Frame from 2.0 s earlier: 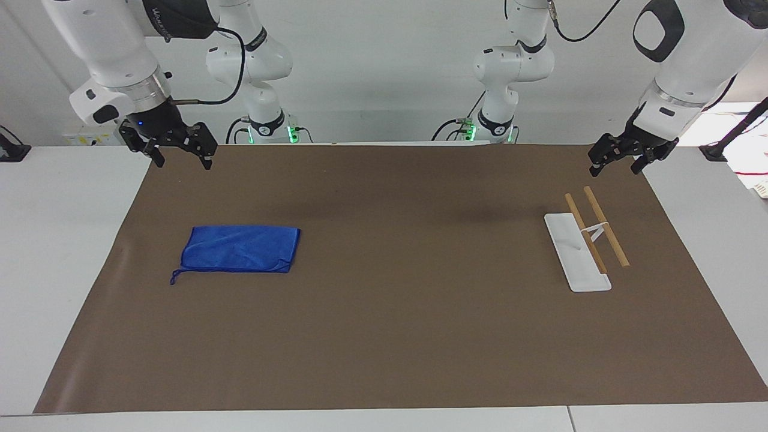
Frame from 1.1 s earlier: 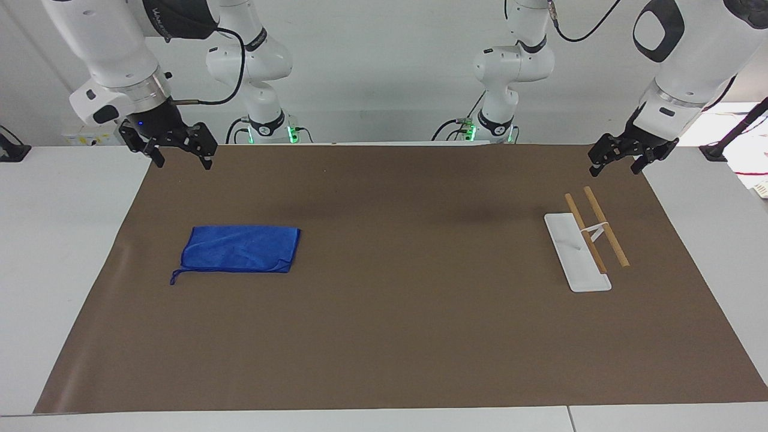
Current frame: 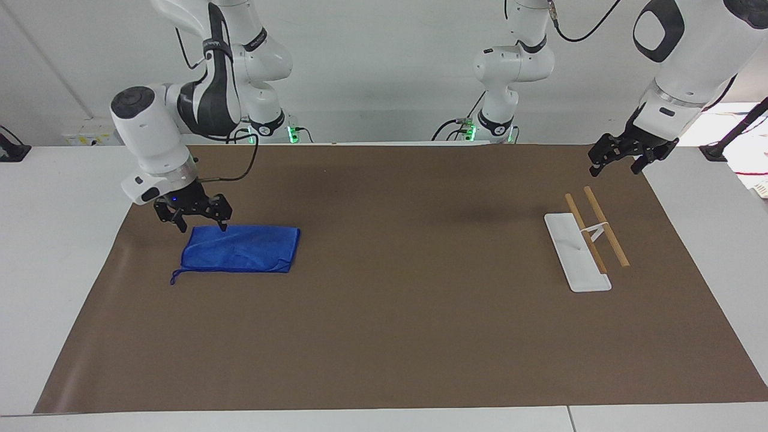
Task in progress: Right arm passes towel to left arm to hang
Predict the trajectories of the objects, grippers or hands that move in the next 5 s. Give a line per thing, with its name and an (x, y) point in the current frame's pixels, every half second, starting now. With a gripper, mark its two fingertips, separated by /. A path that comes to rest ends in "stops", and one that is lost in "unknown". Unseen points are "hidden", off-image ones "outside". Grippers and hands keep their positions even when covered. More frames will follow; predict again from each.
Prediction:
blue towel: (240, 250) (240, 250) (241, 250) (245, 250) (262, 249) (303, 245) (405, 239) (460, 210) (488, 192) stops
robot's left gripper: (596, 173)/(634, 171) (596, 173)/(634, 171) (596, 173)/(634, 171) (596, 173)/(634, 171) (595, 173)/(633, 171) (594, 174)/(632, 170) (586, 176)/(623, 173) (562, 200)/(587, 191) (531, 219)/(536, 205) (517, 220)/(513, 201) (490, 221)/(482, 201)
robot's right gripper: (187, 233)/(224, 231) (208, 254)/(241, 253) (210, 255)/(240, 255) (221, 257)/(232, 257) (224, 247)/(225, 247) (300, 236)/(301, 237) (400, 229)/(401, 230) (459, 196)/(459, 197) (490, 176)/(490, 177) stops

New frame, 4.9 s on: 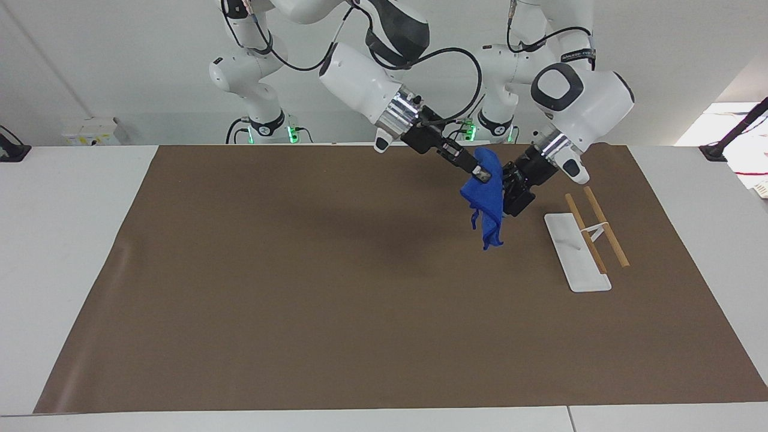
blue towel: (486, 193) (489, 196) (491, 197) (498, 203) (545, 228) (561, 228) (595, 230) (607, 228) (604, 232) (604, 233) (598, 235)
robot's left gripper: (493, 220)/(486, 201) (501, 231)/(489, 215) (504, 231)/(504, 231) (516, 232)/(516, 232) (550, 227)/(550, 227) (605, 220)/(605, 219) (648, 212)/(648, 212) (669, 212)/(669, 211) (657, 227)/(657, 227) (663, 226)/(663, 226) (666, 229)/(661, 223)
robot's right gripper: (488, 178)/(489, 178) (490, 177)/(490, 177) (490, 176)/(491, 177) (489, 178)/(490, 178) (444, 216)/(459, 214) (328, 260)/(357, 258) (230, 243)/(267, 245) (171, 206)/(210, 211) (149, 150)/(193, 154) (152, 156)/(195, 160) (155, 157)/(199, 160)

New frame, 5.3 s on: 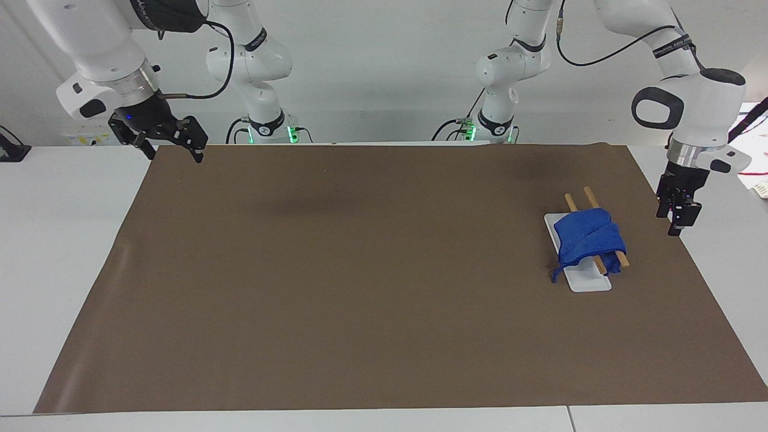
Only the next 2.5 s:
robot's left gripper: (674, 233)/(663, 217) (642, 231)/(654, 213) (585, 212)/(617, 206) (575, 186)/(612, 183) (583, 184)/(620, 182) (591, 180)/(627, 178)

